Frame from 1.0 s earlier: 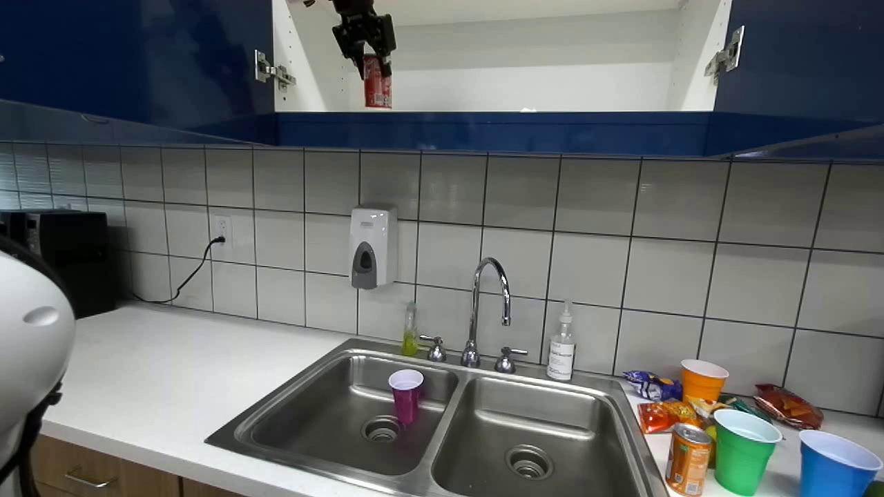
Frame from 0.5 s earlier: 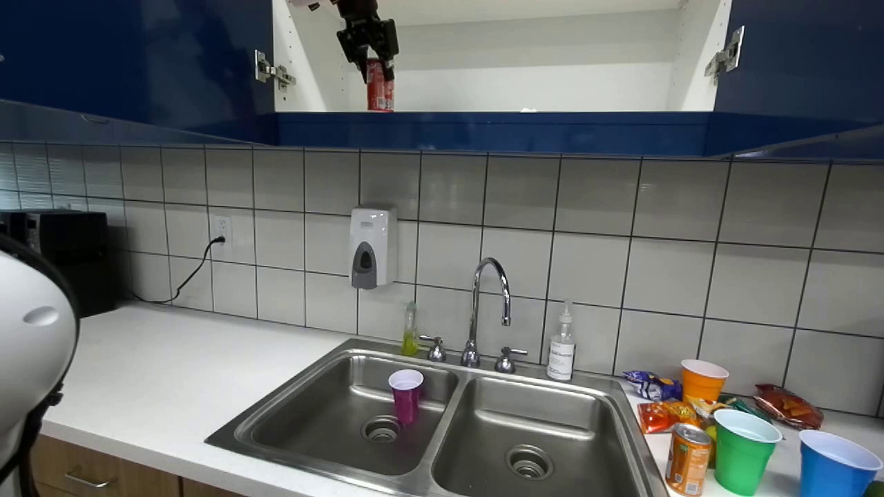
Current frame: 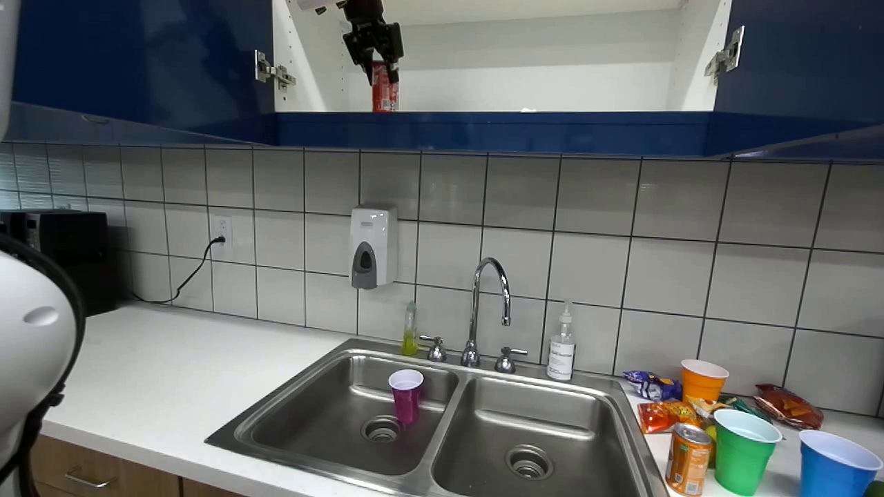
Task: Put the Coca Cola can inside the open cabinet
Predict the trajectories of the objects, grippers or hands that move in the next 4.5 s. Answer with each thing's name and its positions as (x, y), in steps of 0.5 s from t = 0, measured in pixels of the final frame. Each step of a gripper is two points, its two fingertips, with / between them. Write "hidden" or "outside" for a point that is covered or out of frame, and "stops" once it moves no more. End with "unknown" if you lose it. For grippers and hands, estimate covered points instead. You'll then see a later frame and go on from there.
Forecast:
gripper: (395, 83)/(376, 85) (400, 84)/(381, 86) (408, 90)/(381, 94) (408, 93)/(381, 97) (401, 87)/(374, 91) (396, 90)/(369, 95) (386, 96)/(358, 102) (372, 108)/(343, 113) (358, 136)/(327, 139) (361, 164)/(327, 166)

